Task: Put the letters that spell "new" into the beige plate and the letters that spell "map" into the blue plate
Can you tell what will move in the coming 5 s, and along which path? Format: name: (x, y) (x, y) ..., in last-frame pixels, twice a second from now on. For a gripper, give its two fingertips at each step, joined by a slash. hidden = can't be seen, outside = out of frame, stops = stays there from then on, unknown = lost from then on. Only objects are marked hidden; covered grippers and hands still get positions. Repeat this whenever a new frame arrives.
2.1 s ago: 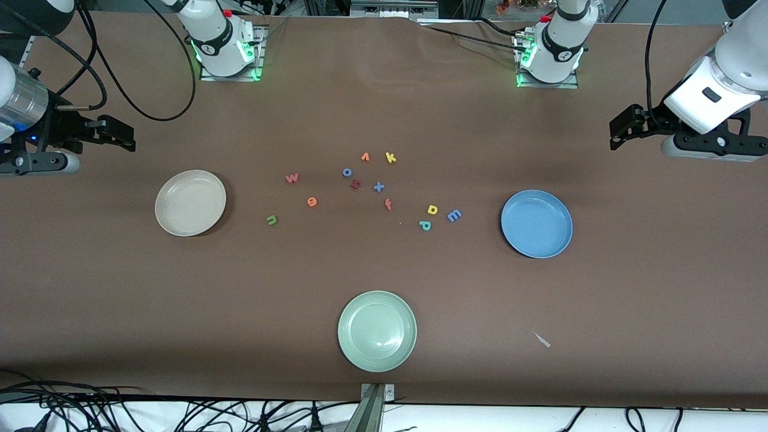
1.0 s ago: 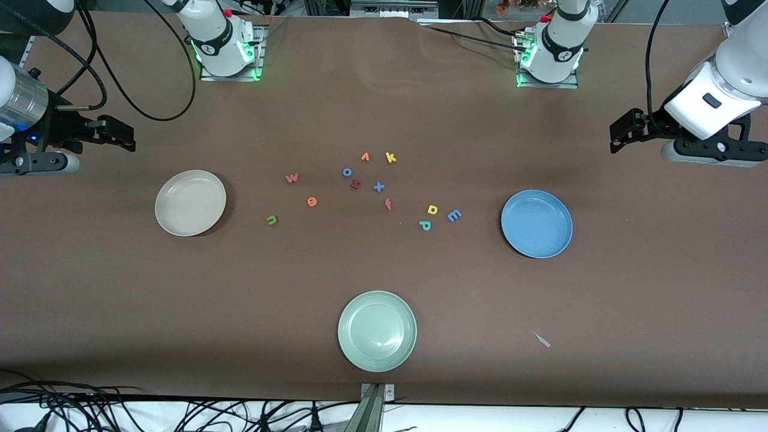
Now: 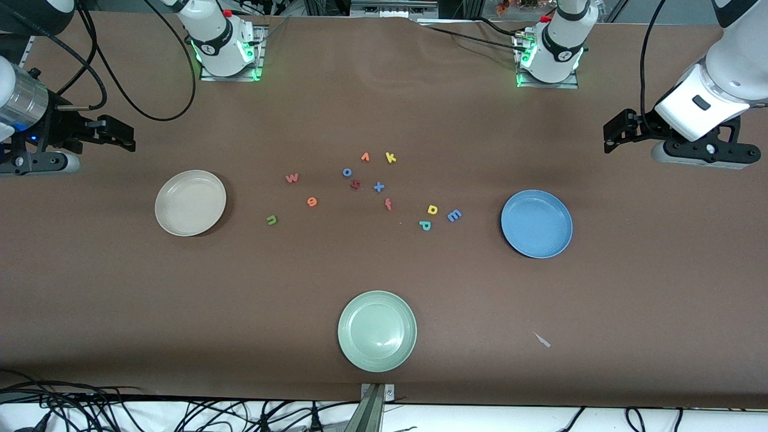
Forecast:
robot's left gripper: (607, 148)/(655, 153) (605, 151)/(652, 155) (605, 150)/(652, 155) (605, 150)/(652, 155) (605, 150)/(652, 155) (605, 150)/(652, 155) (605, 150)/(652, 155) (604, 150)/(651, 155) (589, 147)/(636, 154) (578, 141)/(624, 150) (522, 158)/(559, 171)

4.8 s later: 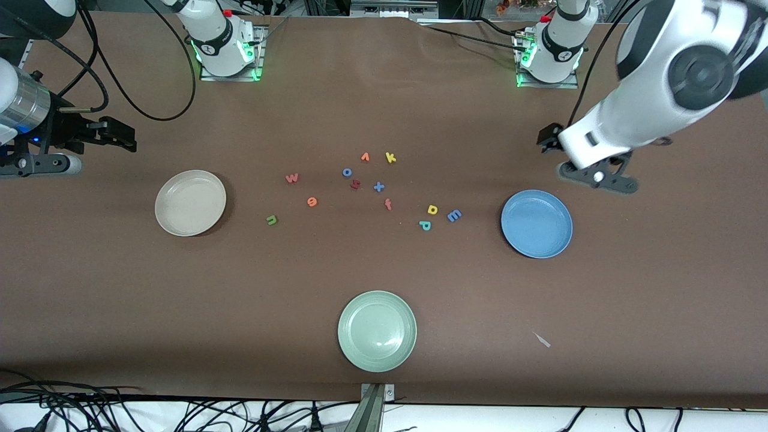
robot's left gripper: (545, 149)/(587, 160) (490, 169)/(524, 184) (462, 192)/(488, 213) (444, 201)/(466, 222) (445, 202)/(466, 223) (450, 208)/(461, 220) (452, 211)/(458, 218) (471, 215)/(478, 221) (527, 230)/(533, 238) (520, 222)/(531, 241) (477, 210)/(498, 237)
robot's right gripper: (85, 150)/(133, 148) (91, 155)/(139, 152) (166, 189)/(208, 179) (222, 221)/(257, 210) (244, 226)/(275, 215) (252, 227)/(281, 215) (255, 226)/(281, 215) (260, 225)/(277, 218) (264, 224)/(274, 220) (260, 222)/(268, 218) (223, 221)/(232, 217)

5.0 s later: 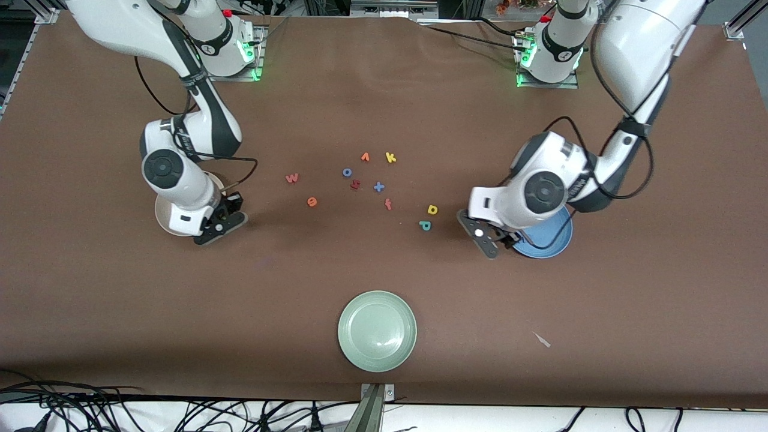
yellow letter a: (432, 209) hidden hidden hidden hidden hidden hidden hidden hidden hidden (516, 222)
robot's left gripper: (479, 210)/(499, 238) (427, 198)/(448, 221) (415, 196)/(440, 214) (422, 198)/(442, 213) (426, 203)/(442, 214) (432, 209)/(439, 215) (459, 210)/(467, 215) (505, 215)/(513, 221) (502, 207)/(518, 221) (472, 200)/(498, 223) (431, 208)/(458, 226)
robot's right gripper: (225, 222)/(233, 217) (192, 213)/(203, 206) (197, 210)/(227, 195) (239, 196)/(270, 187) (266, 184)/(296, 179) (275, 182)/(304, 177) (281, 180)/(305, 176) (285, 180)/(301, 177) (287, 179)/(299, 177) (277, 180)/(290, 178) (221, 197)/(233, 192)

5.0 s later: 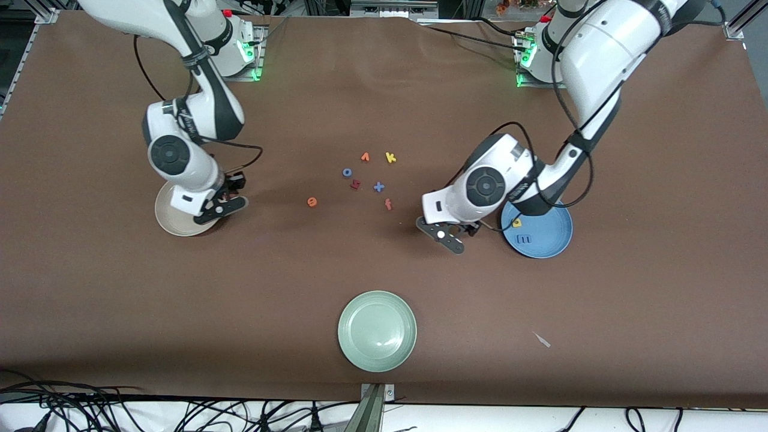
robot's left gripper: (433, 208)/(459, 227) (411, 210)/(436, 228) (416, 214)/(440, 233) (415, 219)/(432, 233) (417, 224)/(429, 234) (418, 221)/(432, 231) (421, 222)/(432, 229) (447, 226)/(458, 233) (507, 219)/(520, 226) (524, 198)/(535, 206) (521, 199)/(546, 215)
robot's right gripper: (222, 197)/(235, 192) (191, 205)/(206, 197) (208, 204)/(239, 194) (251, 197)/(283, 192) (285, 203)/(316, 201) (293, 204)/(323, 203) (301, 205)/(320, 204) (304, 205)/(318, 204) (305, 205)/(317, 204) (308, 205)/(317, 204) (299, 206)/(308, 205)

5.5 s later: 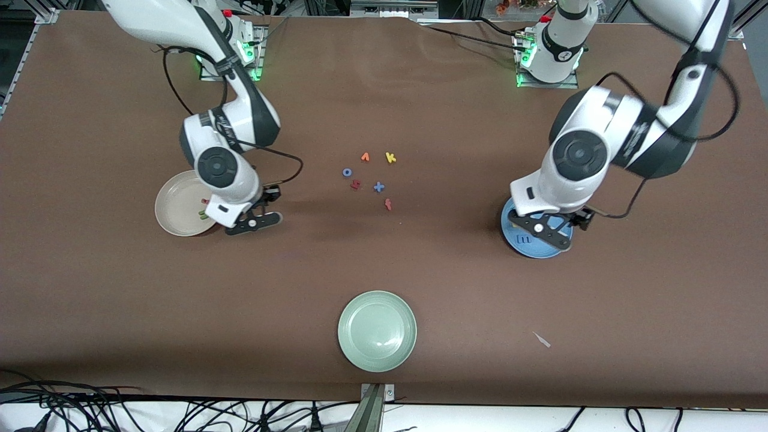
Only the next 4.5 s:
robot's left gripper: (535, 202)/(571, 221) (567, 204)/(612, 221) (604, 212)/(652, 226) (618, 191)/(668, 198) (623, 173)/(671, 176) (624, 156)/(672, 158) (629, 149)/(677, 150) (625, 147)/(673, 150) (624, 154)/(673, 158) (624, 157)/(672, 160)
robot's right gripper: (253, 206)/(263, 203) (206, 201)/(216, 197) (184, 202)/(200, 196) (169, 200)/(202, 187) (162, 181)/(200, 170) (154, 166)/(195, 153) (114, 140)/(160, 128) (85, 142)/(133, 133) stops

